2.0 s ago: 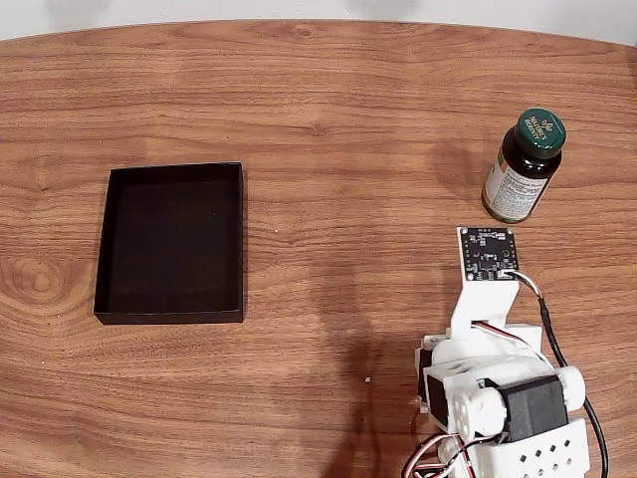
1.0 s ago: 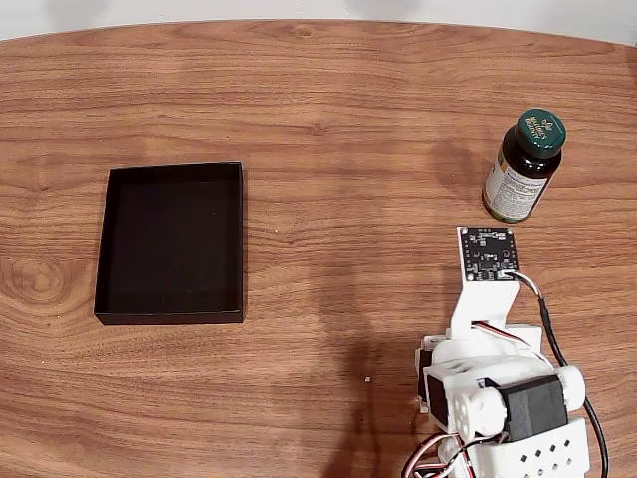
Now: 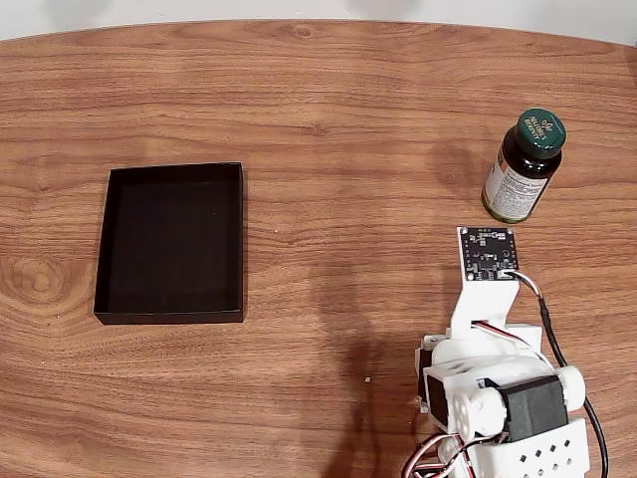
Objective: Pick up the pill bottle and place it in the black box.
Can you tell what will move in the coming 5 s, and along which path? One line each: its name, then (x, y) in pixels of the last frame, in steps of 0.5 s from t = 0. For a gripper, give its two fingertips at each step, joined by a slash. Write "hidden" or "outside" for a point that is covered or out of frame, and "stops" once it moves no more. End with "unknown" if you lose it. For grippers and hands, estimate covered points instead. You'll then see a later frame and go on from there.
gripper: (444, 237)/(444, 241) (441, 238)/(443, 250) (468, 222)/(470, 241) (491, 190)/(487, 215) (541, 161)/(532, 196) (602, 123)/(586, 162) (588, 118)/(573, 155) (607, 107)/(592, 142) (615, 96)/(604, 132) (598, 93)/(589, 125) (597, 89)/(588, 120)

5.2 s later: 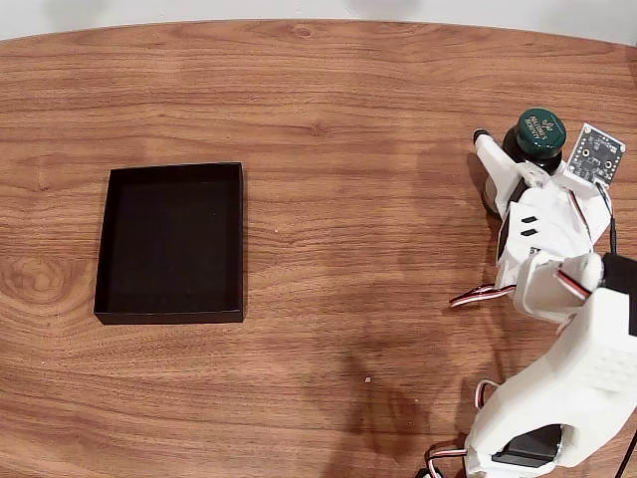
green-capped pill bottle: (524, 167) (522, 157) (503, 163) (452, 144) (356, 157) (249, 181) (185, 202) (153, 204) (160, 193) (173, 194) (175, 197)
gripper: (593, 87)/(585, 117) (583, 83)/(579, 106) (561, 81)/(559, 106) (507, 54)/(504, 76) (383, 41)/(378, 65) (273, 80)/(263, 105) (193, 100)/(188, 126) (145, 108)/(146, 131) (168, 98)/(171, 119) (181, 110)/(183, 131) (189, 105)/(189, 127)

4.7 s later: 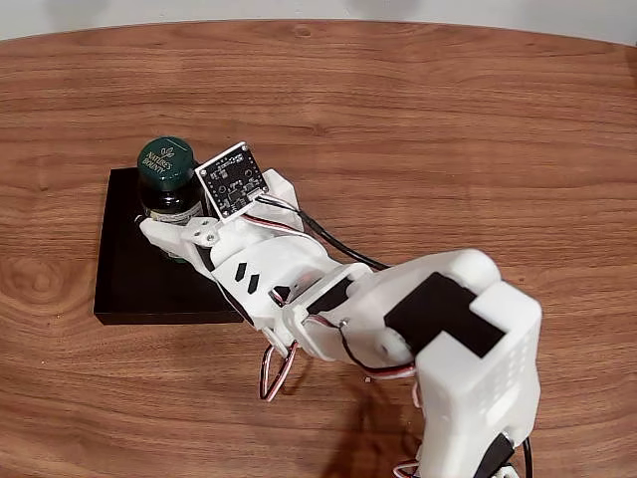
gripper: (182, 111)/(183, 132) (194, 100)/(193, 123) (219, 116)/(218, 141) (247, 106)/(244, 131) (348, 67)/(340, 95) (439, 79)/(425, 107) (483, 102)/(473, 133) (498, 164)/(498, 181) (481, 205)/(481, 205) (479, 221)/(479, 221) (482, 233)/(482, 233)

